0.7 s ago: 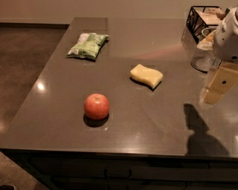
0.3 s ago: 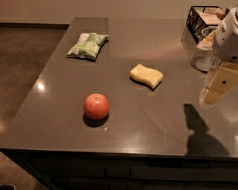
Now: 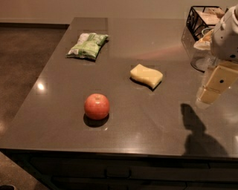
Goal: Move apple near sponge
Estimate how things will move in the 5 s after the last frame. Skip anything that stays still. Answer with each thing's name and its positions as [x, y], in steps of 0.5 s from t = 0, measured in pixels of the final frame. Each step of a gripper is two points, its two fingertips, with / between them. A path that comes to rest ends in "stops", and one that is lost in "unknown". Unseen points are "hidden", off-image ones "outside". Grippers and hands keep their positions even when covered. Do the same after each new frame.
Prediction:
red apple: [97, 106] [97, 106] [97, 106] [97, 106] [97, 106] [97, 106] [103, 105] [120, 93] [131, 89] [137, 89] [140, 89]
robot gripper: [201, 106]/[194, 46] [170, 116]/[165, 55] [134, 122]/[134, 62] [103, 126]/[109, 70] [88, 130]/[98, 77] [89, 124]/[99, 91] [96, 119]/[104, 94] [111, 106]/[121, 83] [121, 101]/[132, 80] [127, 100]/[139, 80] [129, 99]/[141, 80]

